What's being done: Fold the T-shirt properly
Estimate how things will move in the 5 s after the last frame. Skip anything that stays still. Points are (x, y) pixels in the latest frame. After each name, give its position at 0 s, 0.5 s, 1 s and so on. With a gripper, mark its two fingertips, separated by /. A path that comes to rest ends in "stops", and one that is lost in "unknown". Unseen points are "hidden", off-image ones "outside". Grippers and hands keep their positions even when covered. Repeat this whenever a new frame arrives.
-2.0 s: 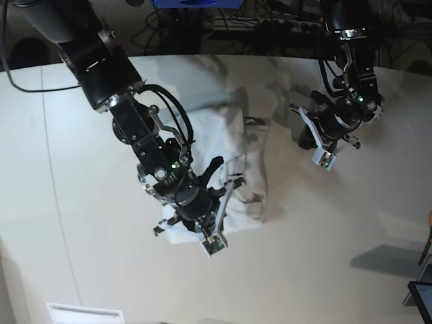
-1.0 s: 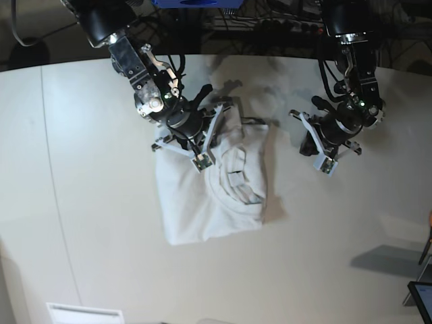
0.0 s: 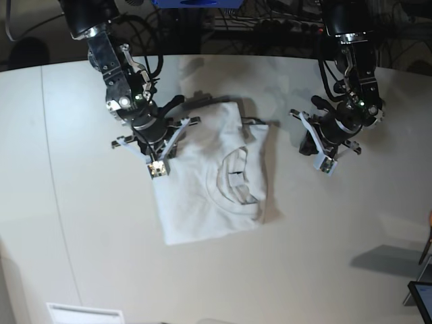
white T-shirt: (207, 172) (207, 172) (206, 172) (206, 172) (205, 172) (205, 176) (209, 184) stops
robot's left gripper: (300, 146)/(300, 146) (300, 145)/(300, 144) (298, 141)/(298, 141) (283, 108)/(283, 108) (258, 107)/(258, 107) (263, 131)/(263, 131) (275, 169)/(275, 169) (307, 172)/(307, 171) (294, 139)/(294, 139) (290, 151)/(290, 151) (278, 188)/(278, 187)
robot's right gripper: (174, 153)/(174, 153) (176, 196)/(175, 196) (173, 187)/(172, 187) (128, 175)/(128, 175) (126, 141)/(125, 141) (153, 129)/(153, 129) (207, 109)/(207, 110) (144, 135)/(144, 135) (123, 217)/(122, 217) (154, 217)/(153, 218) (150, 200)/(150, 201)

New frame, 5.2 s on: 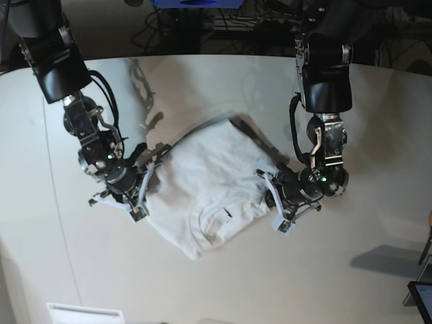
white T-shirt: (209, 186) (200, 181) stops
robot's left gripper: (263, 194)/(263, 194) (248, 223)/(248, 223) (279, 240)/(279, 239) (293, 206)/(292, 206) (269, 200)/(269, 200) (229, 179)/(229, 179) (238, 157)/(238, 157) (244, 171)/(244, 171) (233, 204)/(233, 204) (226, 198)/(226, 198) (247, 218)/(247, 218)
robot's right gripper: (146, 193)/(145, 193) (140, 160)/(140, 161) (104, 162)/(104, 162) (103, 188)/(102, 188) (125, 193)/(124, 193) (152, 172)/(152, 172) (151, 158)/(151, 158) (147, 175)/(146, 176) (144, 207)/(143, 208) (157, 199)/(157, 199) (154, 202)/(153, 202)

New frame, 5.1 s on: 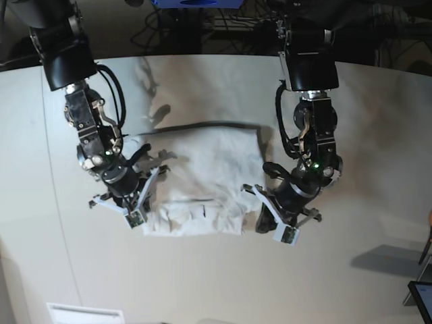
robot's left gripper: (255, 224)/(255, 224) (254, 209)/(254, 209) (252, 208)/(252, 208) (252, 208)/(252, 208) (252, 208)/(252, 208) (252, 208)/(252, 208) (252, 204)/(252, 204) (250, 199)/(250, 199) (217, 175)/(217, 175) (220, 147)/(219, 147) (231, 199)/(231, 199)
robot's right gripper: (152, 208)/(151, 208) (153, 208)/(152, 209) (146, 205)/(146, 205) (147, 203)/(146, 204) (147, 203)/(146, 204) (147, 203)/(146, 204) (147, 201)/(146, 201) (149, 198)/(149, 198) (154, 170)/(153, 171) (159, 159)/(158, 159) (157, 204)/(156, 205)

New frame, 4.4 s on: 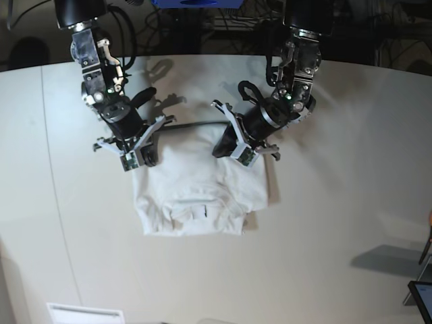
white T-shirt: (198, 180) (198, 180) (198, 180) (198, 180) (198, 180) (198, 176) (198, 171) (198, 165) (198, 161) stops
robot's left gripper: (218, 148)/(218, 148) (230, 183)/(230, 183) (220, 207)/(220, 207) (226, 212)/(226, 212) (236, 204)/(236, 203) (231, 177)/(231, 177) (231, 157)/(231, 157) (229, 141)/(229, 141) (235, 136)/(235, 136) (267, 172)/(267, 172) (284, 139)/(283, 139)
robot's right gripper: (157, 160)/(156, 161) (158, 188)/(157, 188) (151, 212)/(151, 212) (155, 206)/(154, 207) (160, 199)/(159, 200) (163, 173)/(162, 173) (163, 157)/(163, 157) (164, 144)/(163, 145) (165, 132)/(164, 132) (170, 155)/(170, 155) (150, 131)/(150, 131)

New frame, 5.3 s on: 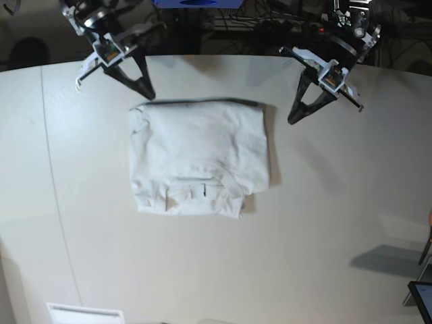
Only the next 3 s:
robot's left gripper: (294, 117)/(294, 117) (296, 65)/(296, 64) (278, 0)/(278, 0) (267, 3)/(267, 3) (251, 20)/(251, 20) (246, 22)/(246, 22) (241, 15)/(241, 15)
robot's right gripper: (158, 90)/(157, 91) (154, 34)/(153, 34) outside (138, 1)/(138, 1) (136, 34)/(135, 35) (145, 50)/(144, 51) (153, 51)/(153, 51)

